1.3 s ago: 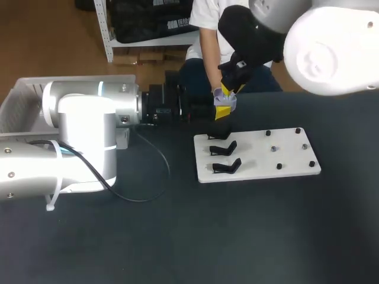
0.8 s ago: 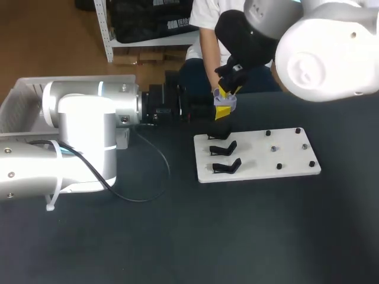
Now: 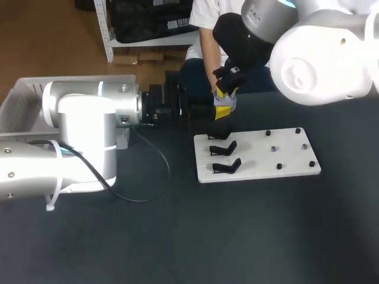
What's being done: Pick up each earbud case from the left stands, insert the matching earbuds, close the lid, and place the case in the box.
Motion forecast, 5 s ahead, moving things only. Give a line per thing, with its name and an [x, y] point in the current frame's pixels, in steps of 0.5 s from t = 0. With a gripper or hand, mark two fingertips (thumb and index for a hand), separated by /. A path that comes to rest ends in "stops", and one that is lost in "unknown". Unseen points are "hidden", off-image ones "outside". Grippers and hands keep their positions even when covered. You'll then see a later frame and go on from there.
robot's right gripper: [223, 95]/[228, 93] [222, 96]/[227, 93] [222, 97]/[227, 94] [222, 98]/[227, 96] [222, 99]/[227, 96] [223, 99]/[227, 95] [221, 99]/[226, 96] [220, 99]/[225, 96] [221, 100]/[226, 98] [220, 102]/[227, 99] [218, 96]/[231, 91]

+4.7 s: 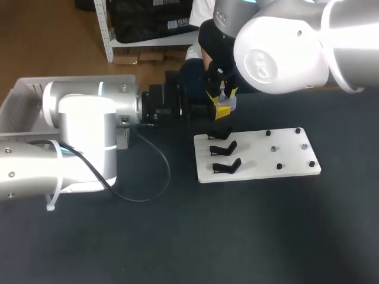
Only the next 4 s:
lavender earbud case: [225, 101] [225, 101] [224, 101] [225, 101] [225, 102] [208, 97] [179, 87] [134, 81] [100, 89]
hand on the left: outside outside outside [230, 78]/[226, 86] [215, 92]/[210, 98] [210, 98]/[206, 104] [217, 96]/[213, 102] [223, 95]/[219, 101] [225, 95]/[222, 101]
hand on the right: outside outside outside outside [225, 83]/[230, 95] [248, 85]/[252, 94] [287, 87]/[290, 92] outside outside
robot's left gripper: [228, 102]/[229, 109] [227, 102]/[229, 109] [227, 102]/[229, 109] [228, 103]/[229, 109] [227, 102]/[229, 109] [225, 99]/[226, 106] [185, 86]/[187, 93] [134, 80]/[137, 86] [99, 89]/[102, 96]
robot's right gripper: [217, 101]/[228, 96] [218, 85]/[231, 81] [222, 77]/[236, 75] [222, 85]/[236, 83] [221, 89]/[236, 86] [231, 79]/[254, 75] [254, 93]/[289, 85] [250, 108]/[285, 100] [239, 116]/[275, 108]

